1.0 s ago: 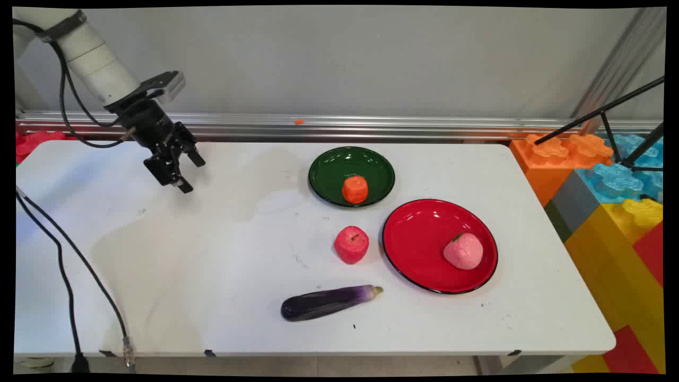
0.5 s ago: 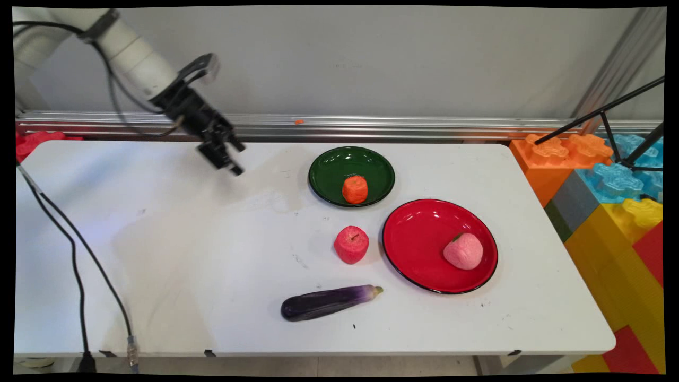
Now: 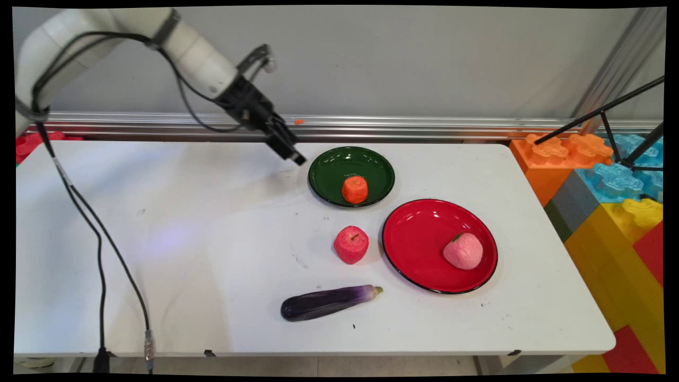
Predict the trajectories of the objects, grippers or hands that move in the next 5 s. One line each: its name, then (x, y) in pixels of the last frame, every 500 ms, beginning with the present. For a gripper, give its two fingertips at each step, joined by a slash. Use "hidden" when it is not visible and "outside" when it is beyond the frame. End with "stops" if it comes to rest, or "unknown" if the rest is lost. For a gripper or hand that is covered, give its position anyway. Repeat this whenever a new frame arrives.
orange toy fruit: (355, 190) (355, 190) (355, 190) (355, 190) (356, 186) (357, 176) (364, 149) (359, 139) (342, 166) (318, 197) (292, 230)
black robot gripper: (303, 162)/(295, 141) (337, 176)/(328, 159) (355, 186)/(346, 172) (363, 192)/(355, 178) (365, 189)/(358, 175) (367, 181)/(360, 168) (374, 154)/(367, 142) (369, 143)/(362, 131) (352, 171)/(345, 156) (326, 204)/(321, 185) (298, 239)/(295, 216)

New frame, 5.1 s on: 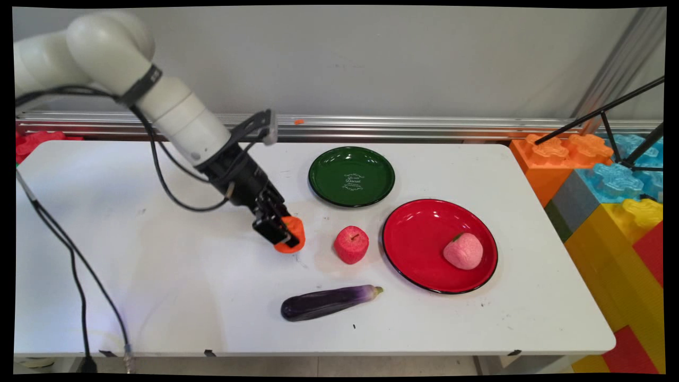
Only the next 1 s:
orange toy fruit: (289, 235) (293, 246) (297, 252)
black robot gripper: (294, 244)/(292, 220) (299, 256)/(296, 233) (302, 260)/(299, 238)

